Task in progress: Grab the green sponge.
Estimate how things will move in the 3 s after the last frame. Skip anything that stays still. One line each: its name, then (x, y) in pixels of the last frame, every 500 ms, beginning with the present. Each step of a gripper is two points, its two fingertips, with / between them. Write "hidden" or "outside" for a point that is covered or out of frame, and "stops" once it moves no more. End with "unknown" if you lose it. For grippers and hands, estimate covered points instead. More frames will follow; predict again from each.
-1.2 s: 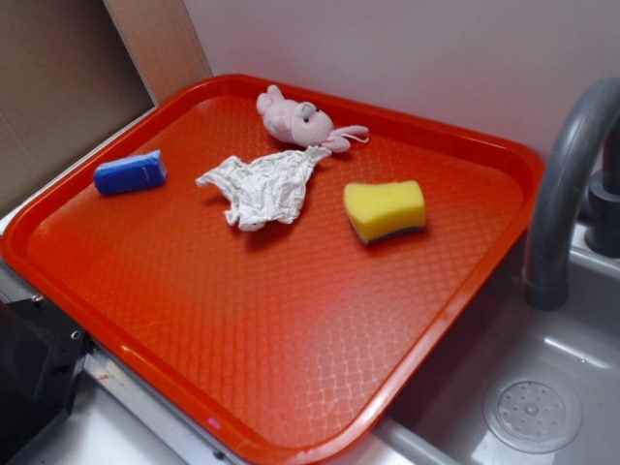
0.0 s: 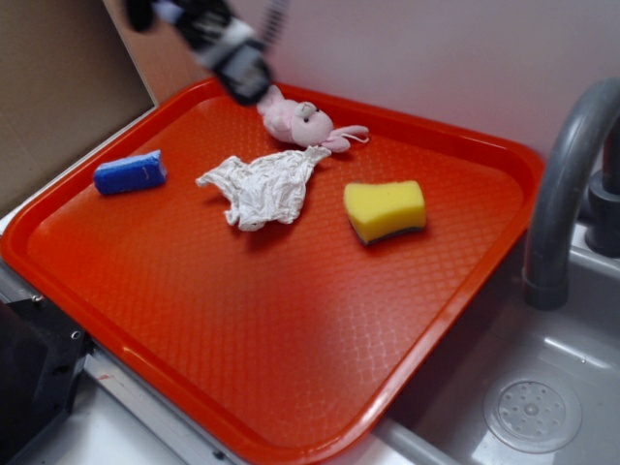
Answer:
yellow and green sponge: (385, 211) (385, 211) (379, 207) (364, 198) (350, 189) (322, 164) (275, 114)
black robot gripper: (254, 101)/(238, 66) (357, 172)/(333, 125) (413, 214)/(383, 162) (395, 215)/(366, 166) (378, 215)/(349, 170) (351, 199)/(319, 155) (312, 151)/(271, 103)

